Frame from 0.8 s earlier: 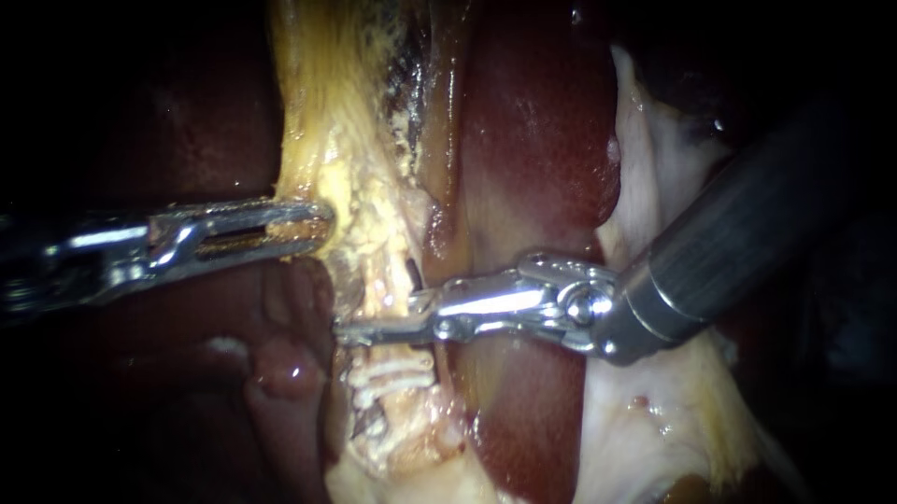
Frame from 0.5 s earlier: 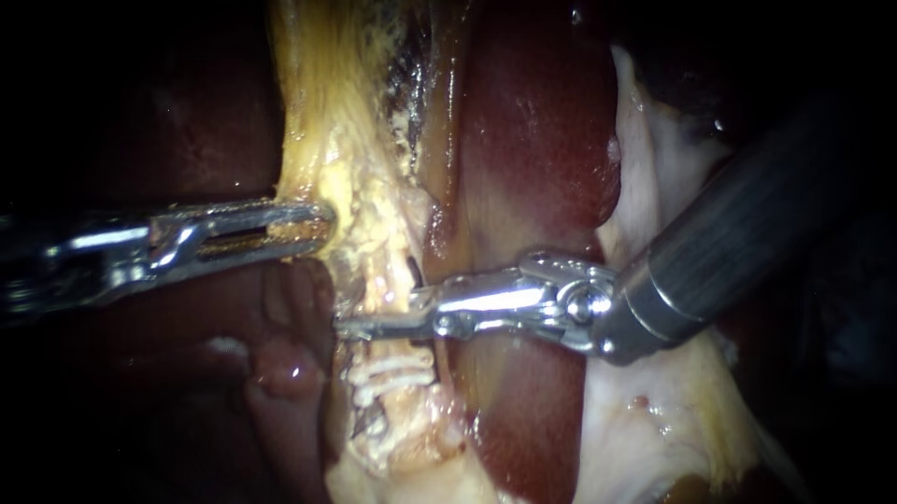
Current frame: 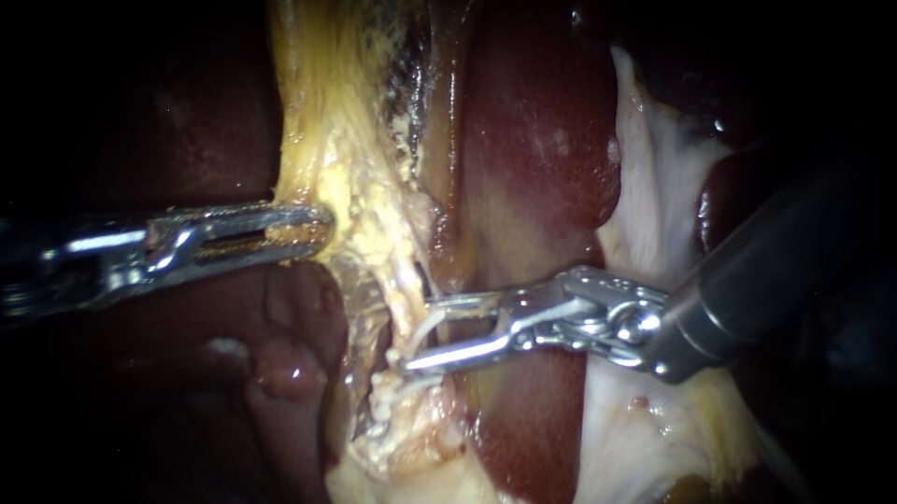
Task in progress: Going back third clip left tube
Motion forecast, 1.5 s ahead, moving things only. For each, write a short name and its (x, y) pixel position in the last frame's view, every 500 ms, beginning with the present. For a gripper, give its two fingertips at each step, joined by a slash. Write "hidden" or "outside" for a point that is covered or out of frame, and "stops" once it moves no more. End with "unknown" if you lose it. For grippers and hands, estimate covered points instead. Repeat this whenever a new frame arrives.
white surgical clip: (416, 335) (394, 322) stops
right gripper: (405, 308)/(402, 367) (460, 283)/(467, 360) (489, 267)/(502, 356) (521, 230)/(533, 328)

